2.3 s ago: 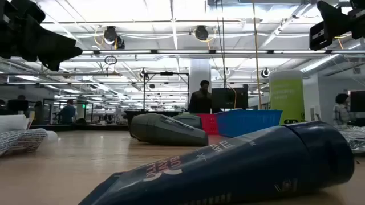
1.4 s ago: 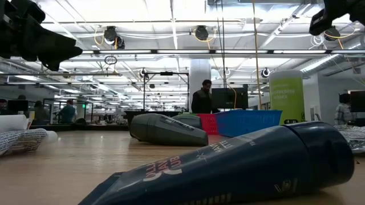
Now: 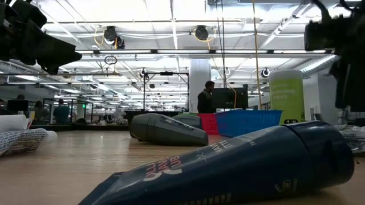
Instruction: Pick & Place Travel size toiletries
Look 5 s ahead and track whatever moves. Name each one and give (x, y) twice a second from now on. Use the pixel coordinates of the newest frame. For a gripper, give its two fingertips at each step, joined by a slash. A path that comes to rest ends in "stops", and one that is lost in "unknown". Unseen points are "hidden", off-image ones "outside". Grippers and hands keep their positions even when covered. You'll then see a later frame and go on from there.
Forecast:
plastic-wrapped grey oval brush: (351, 137) (351, 137) (351, 137) (351, 137) (350, 138) (344, 135) (324, 109) (309, 57) (261, 46) (229, 54) (215, 71)
robot's right gripper: (345, 103)/(339, 108) (348, 125)/(343, 128) (358, 110)/(353, 117) (359, 131)/(356, 138) (352, 139)/(350, 145) (353, 141)/(353, 141) (331, 102)/(331, 102) (298, 55)/(298, 55) (266, 49)/(266, 49) (243, 58)/(243, 58) (228, 67)/(228, 67)

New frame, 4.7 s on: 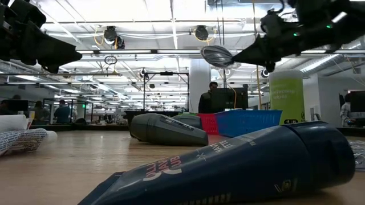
plastic-wrapped grey oval brush: (219, 57) (212, 80) (215, 101) (216, 102) (216, 104) (217, 111) (214, 114) stops
robot's right gripper: (234, 58)/(234, 58) (226, 74)/(226, 74) (227, 96)/(227, 96) (229, 98)/(229, 98) (229, 98)/(230, 98) (228, 98)/(231, 98) (218, 89)/(221, 90) (210, 77)/(212, 80) (231, 1)/(222, 13) outside outside

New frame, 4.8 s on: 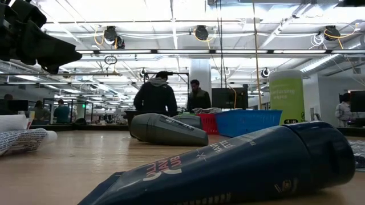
plastic-wrapped black oval brush: (360, 150) (360, 150) (360, 150) (360, 150) (359, 150) (356, 148) (351, 141) (335, 112) (316, 88) (284, 83) (256, 77)
robot's right gripper: outside outside/(342, 2) outside outside outside/(341, 136) (354, 143)/(346, 141) (350, 140)/(350, 139) (331, 93)/(331, 93) (311, 69)/(311, 69) (273, 62)/(273, 62) (252, 61)/(252, 61)

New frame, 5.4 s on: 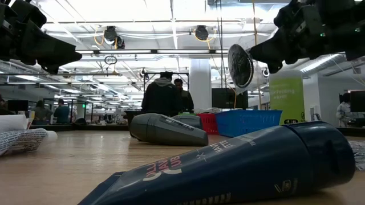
plastic-wrapped black oval brush: (242, 67) (237, 71) (238, 77) (237, 84) (231, 86) (223, 85) (223, 102) (223, 109) (225, 114) stops
robot's right gripper: (245, 53)/(245, 53) (239, 57)/(239, 57) (238, 62)/(238, 62) (238, 72)/(238, 72) (228, 72)/(228, 72) (220, 73)/(220, 73) (221, 96)/(221, 96) (222, 102)/(222, 102) (225, 108)/(225, 108) (222, 105)/(224, 106) (212, 86)/(214, 88)

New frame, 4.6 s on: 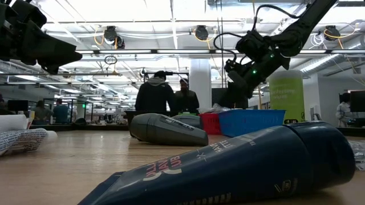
plastic-wrapped oval brush with mirror: (356, 159) (356, 159) (356, 159) (356, 159) (356, 159) (339, 154) (335, 153) (334, 151) (334, 150) (334, 145) (325, 105)
robot's right gripper: (220, 103)/(221, 104) (211, 78)/(212, 81) (219, 19)/(213, 27) outside (316, 82)/(276, 88) (357, 157)/(298, 147) (351, 151)/(311, 143) (341, 149)/(320, 145) (336, 148)/(324, 146) (333, 147)/(321, 144) (317, 93)/(317, 93)

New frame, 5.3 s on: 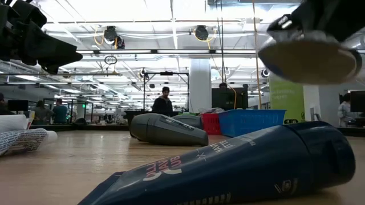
plastic-wrapped oval brush with mirror: (309, 58) (269, 49) (236, 41) (233, 42) (231, 42) (220, 52) (213, 69) (229, 96) (229, 99) (229, 103) (231, 108)
robot's right gripper: (309, 52)/(309, 52) (261, 26)/(261, 26) (239, 38)/(239, 38) (238, 39)/(238, 39) (238, 39)/(238, 39) (222, 44)/(222, 44) (213, 65)/(213, 65) (233, 98)/(233, 98) (234, 100)/(234, 100) (236, 101)/(236, 101) (229, 90)/(231, 92)

